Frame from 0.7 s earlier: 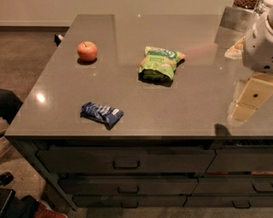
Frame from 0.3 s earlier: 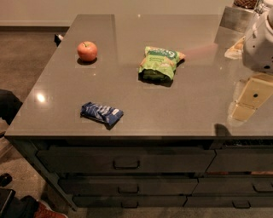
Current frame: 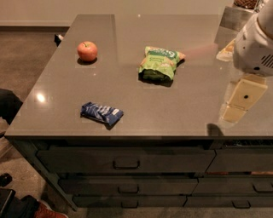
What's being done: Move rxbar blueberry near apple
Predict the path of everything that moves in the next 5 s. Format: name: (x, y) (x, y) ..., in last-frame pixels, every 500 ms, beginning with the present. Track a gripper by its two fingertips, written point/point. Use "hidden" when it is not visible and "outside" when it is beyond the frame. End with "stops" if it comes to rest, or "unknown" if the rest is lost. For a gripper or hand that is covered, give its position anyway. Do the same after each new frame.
blue RXBAR snack bar: (102, 114) (102, 114) (102, 114) (102, 114) (102, 114) (102, 114) (102, 114) (102, 114) (100, 114) (98, 112) (99, 107)
robot gripper with tan fingers: (225, 125)/(218, 57) (194, 134)/(192, 68) (163, 140)/(171, 76) (135, 142)/(152, 81) (112, 140)/(132, 83) (95, 136)/(117, 84) (87, 131)/(112, 84) (87, 128)/(107, 89) (90, 123)/(102, 101) (92, 118)/(100, 105) (93, 113)/(100, 100)

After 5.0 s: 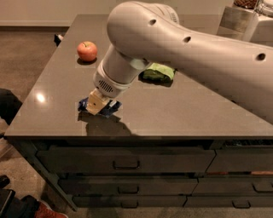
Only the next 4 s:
blue RXBAR snack bar: (99, 107) (98, 103) (93, 95) (88, 84) (86, 75) (83, 66) (85, 64) (89, 67) (90, 71)
robot gripper with tan fingers: (93, 113)/(100, 100) (91, 109)/(98, 97) (86, 100)/(94, 88) (81, 89)/(89, 78) (79, 79)/(86, 69) (77, 69)/(84, 60) (79, 68)/(86, 58) (81, 70)/(90, 60) (76, 73)/(94, 58)

